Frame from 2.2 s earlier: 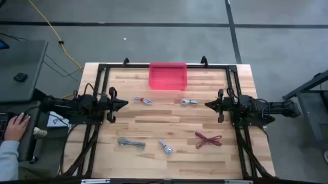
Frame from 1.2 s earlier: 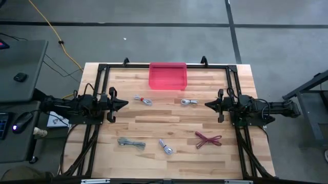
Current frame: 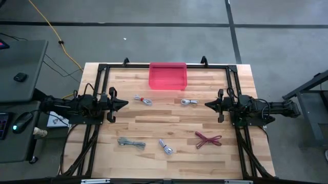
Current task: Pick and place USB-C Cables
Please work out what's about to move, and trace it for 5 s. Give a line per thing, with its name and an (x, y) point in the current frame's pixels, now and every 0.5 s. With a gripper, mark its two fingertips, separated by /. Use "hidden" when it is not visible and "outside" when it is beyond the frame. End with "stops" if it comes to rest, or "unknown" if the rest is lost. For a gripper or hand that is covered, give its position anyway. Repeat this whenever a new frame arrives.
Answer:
robot's right gripper: (204, 104)/(204, 104) (204, 104)/(204, 104) (204, 104)/(204, 104) (204, 104)/(204, 104) (204, 104)/(204, 104) (205, 100)/(206, 100) (214, 88)/(216, 82) (201, 85)/(204, 79) (195, 93)/(196, 87) (192, 98)/(193, 92) (190, 102)/(191, 97)

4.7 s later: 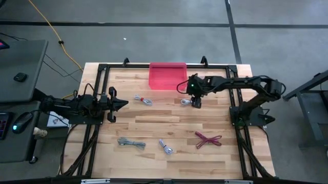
white coiled cable with gray tie: (189, 102) (189, 102) (189, 102) (189, 102) (187, 100) (175, 87) (167, 70) (170, 64) (172, 73) (173, 77) (174, 77)
robot's right gripper: (191, 99)/(191, 94) (190, 103)/(191, 98) (190, 103)/(190, 98) (190, 104)/(191, 99) (190, 102)/(190, 101) (175, 88)/(175, 87) (165, 64)/(165, 63) (172, 67)/(172, 66) (173, 75)/(173, 74) (174, 78)/(174, 77) (174, 79)/(175, 77)

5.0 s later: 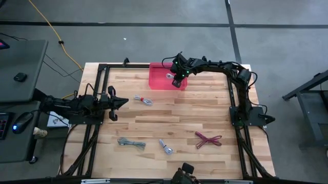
robot's left gripper: (128, 100)/(128, 100) (128, 100)/(128, 100) (127, 98)/(127, 101) (127, 98)/(126, 102) (132, 110)/(132, 114) (130, 124)/(129, 127) (128, 134)/(127, 137) (128, 142)/(127, 145) (130, 143)/(129, 147) (131, 141)/(131, 145) (133, 141)/(132, 145)
robot's right gripper: (174, 79)/(175, 77) (173, 77)/(174, 74) (171, 69)/(172, 66) (172, 65)/(174, 61) (173, 66)/(175, 62) (174, 65)/(175, 61) (174, 65)/(175, 61) (174, 66)/(176, 63) stops

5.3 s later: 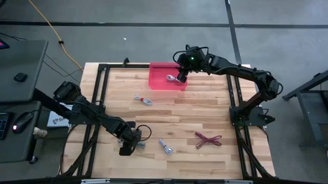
gray bundled cable: (131, 143) (133, 141) (135, 138) (140, 126) (148, 98) (154, 84) (158, 79) (162, 74) (161, 78) (163, 79) (169, 83)
robot's left gripper: (134, 141)/(133, 145) (133, 141)/(132, 144) (133, 140)/(133, 141) (141, 127)/(141, 127) (151, 94)/(151, 94) (160, 77)/(160, 77) (164, 69)/(164, 69) (165, 74)/(165, 74) (164, 77)/(164, 78) (165, 77)/(165, 79) (164, 74)/(164, 77)
robot's right gripper: (175, 68)/(177, 64) (175, 68)/(177, 64) (175, 68)/(177, 64) (175, 67)/(177, 63) (175, 61)/(178, 57) (181, 62)/(184, 58) (182, 64)/(185, 60) (182, 64)/(185, 61) stops

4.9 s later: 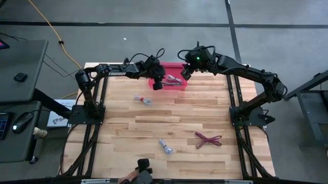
maroon bundled cable: (208, 140) (208, 140) (208, 140) (208, 140) (208, 140) (208, 140) (208, 140) (208, 140) (208, 140) (194, 127) (178, 97)
robot's left gripper: (164, 75)/(165, 78) (161, 69)/(162, 73) (157, 64)/(158, 67) (153, 74)/(154, 78) (153, 80)/(154, 83) (152, 81)/(152, 85) (152, 81)/(152, 85) (152, 81)/(152, 84) (152, 81)/(152, 84) (149, 81)/(149, 84) (146, 80)/(147, 83)
robot's right gripper: (182, 65)/(185, 62) (188, 80)/(190, 77) (199, 102)/(202, 98) (207, 120)/(209, 113) (206, 133)/(207, 126) (207, 139)/(208, 132) (207, 142)/(207, 135) (208, 142)/(209, 136) (207, 139)/(207, 139) (193, 130)/(193, 129) (177, 100)/(177, 100)

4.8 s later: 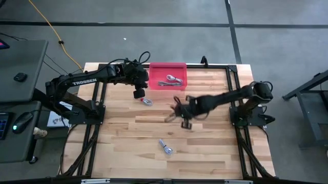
maroon bundled cable: (182, 111) (173, 77) (174, 73) (174, 70) (173, 71) (168, 76) stops
robot's left gripper: (146, 80)/(147, 83) (146, 80)/(147, 83) (146, 80)/(147, 83) (146, 80)/(147, 83) (146, 79)/(146, 83) (144, 77)/(144, 80) (143, 77)/(143, 82) (140, 86)/(139, 90) (141, 93)/(140, 97) (143, 97)/(141, 100) (143, 98)/(141, 101)
robot's right gripper: (182, 114)/(182, 113) (173, 80)/(173, 80) (170, 63)/(170, 62) (172, 72)/(172, 72) (172, 75)/(172, 74) (171, 76)/(173, 72) (169, 72)/(171, 67) (172, 66)/(174, 61) stops

